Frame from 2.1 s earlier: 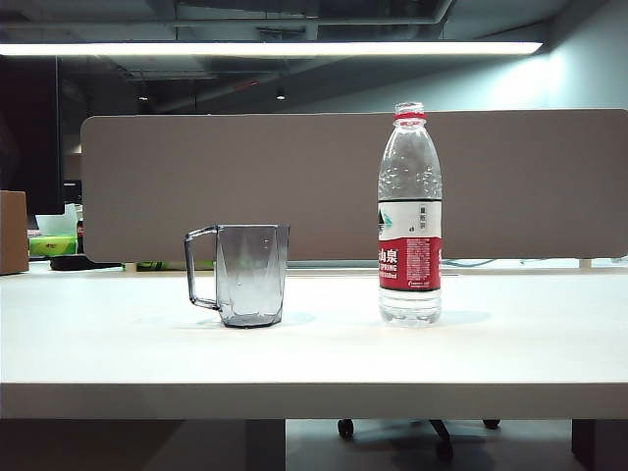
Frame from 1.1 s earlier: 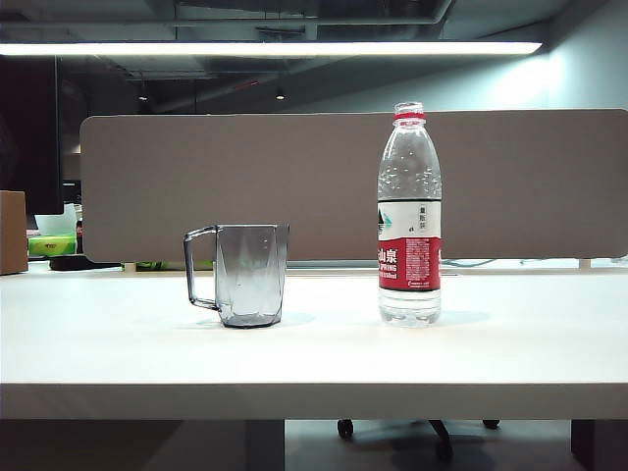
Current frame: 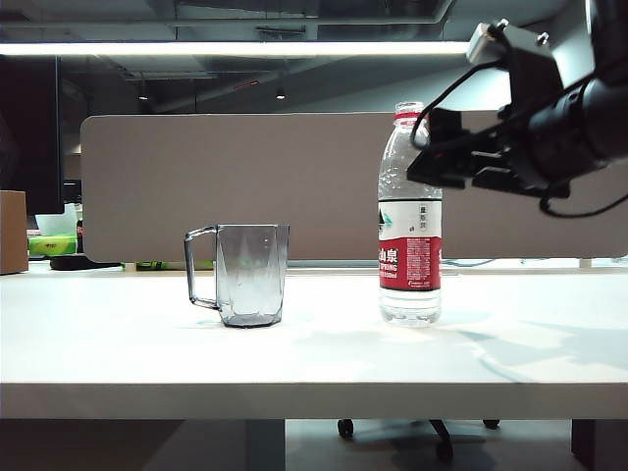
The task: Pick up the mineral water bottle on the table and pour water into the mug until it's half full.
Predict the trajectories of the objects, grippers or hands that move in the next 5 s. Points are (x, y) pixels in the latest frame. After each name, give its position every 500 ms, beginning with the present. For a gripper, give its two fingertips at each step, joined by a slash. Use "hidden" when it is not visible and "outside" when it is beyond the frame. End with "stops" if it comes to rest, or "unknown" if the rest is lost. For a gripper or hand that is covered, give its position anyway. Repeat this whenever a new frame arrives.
clear water bottle with red label: (410, 216) (410, 216) (408, 216) (407, 198) (393, 167) (382, 164) (368, 172) (367, 193) (378, 194) (383, 191) (380, 188)
robot's right gripper: (419, 183)/(492, 186) (392, 223)/(458, 225) (385, 244)/(422, 248) (388, 234)/(420, 233) (370, 190)/(394, 176) (400, 211)/(412, 187) (392, 209)/(398, 182) (389, 223)/(391, 196) (426, 224)/(423, 196) (415, 217)/(409, 189) (415, 212)/(408, 184)

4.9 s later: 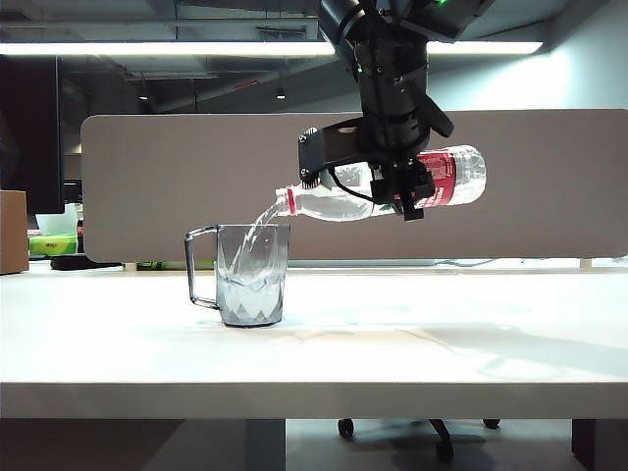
clear water bottle with red label: (383, 187) (360, 188) (363, 175) (362, 183) (362, 216) stops
robot's right gripper: (415, 212)/(408, 184) (385, 220)/(390, 192) (356, 223)/(382, 210) (348, 223)/(379, 225) (329, 247)/(397, 257) (388, 203)/(439, 214) (438, 167)/(446, 169) (488, 148)/(498, 149) outside stops

